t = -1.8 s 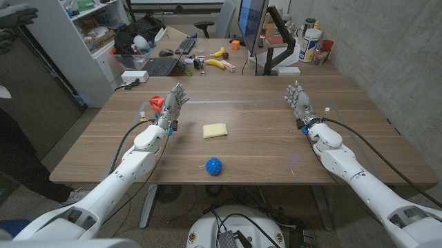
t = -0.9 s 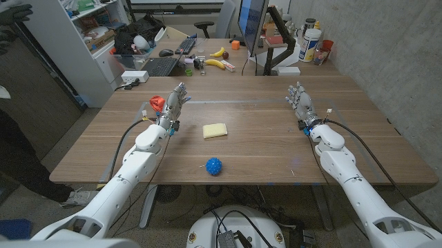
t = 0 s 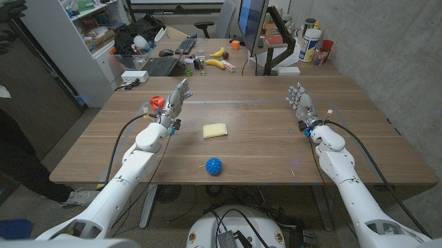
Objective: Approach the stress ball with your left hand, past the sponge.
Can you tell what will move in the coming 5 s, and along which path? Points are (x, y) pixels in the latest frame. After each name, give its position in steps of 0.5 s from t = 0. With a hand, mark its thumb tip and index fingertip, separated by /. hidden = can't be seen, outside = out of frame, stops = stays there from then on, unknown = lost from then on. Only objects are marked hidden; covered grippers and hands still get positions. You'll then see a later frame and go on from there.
left robot hand: (187, 87)/(186, 79) (188, 85)/(187, 77) (190, 81)/(189, 73) (193, 77)/(193, 69) (197, 72)/(198, 65) (202, 70)/(203, 63) (207, 70)/(209, 61) (211, 70)/(215, 60) (215, 70)/(221, 59) (220, 72)/(225, 59) (224, 73)/(230, 59)

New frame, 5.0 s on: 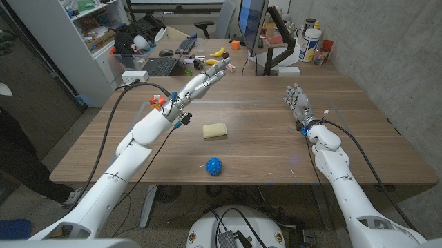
left robot hand: (224, 73)/(230, 59) (228, 74)/(234, 60) (230, 78)/(238, 63) (232, 82)/(242, 67) (234, 87)/(246, 72) (236, 93)/(249, 77) (238, 98)/(251, 83) (238, 103)/(252, 88) (238, 107)/(252, 93) (238, 111)/(253, 98) (238, 115)/(252, 102)

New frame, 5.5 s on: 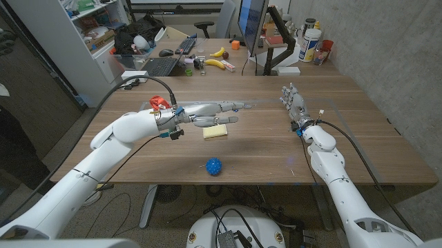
left robot hand: (238, 119)/(251, 106) (237, 122)/(251, 110) (236, 125)/(250, 113) (236, 129)/(249, 117) (235, 132)/(248, 120) (234, 136)/(247, 124) (233, 139)/(246, 128) (231, 143)/(244, 132) (230, 145)/(243, 134) (228, 146)/(242, 136) (226, 148)/(241, 137)

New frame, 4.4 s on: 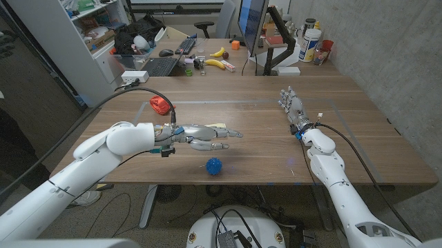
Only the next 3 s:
left robot hand: (229, 146)/(242, 136) (227, 148)/(241, 137) (225, 149)/(240, 139) (223, 151)/(239, 140) (220, 152)/(238, 143) (217, 154)/(237, 145) (215, 155)/(236, 146)

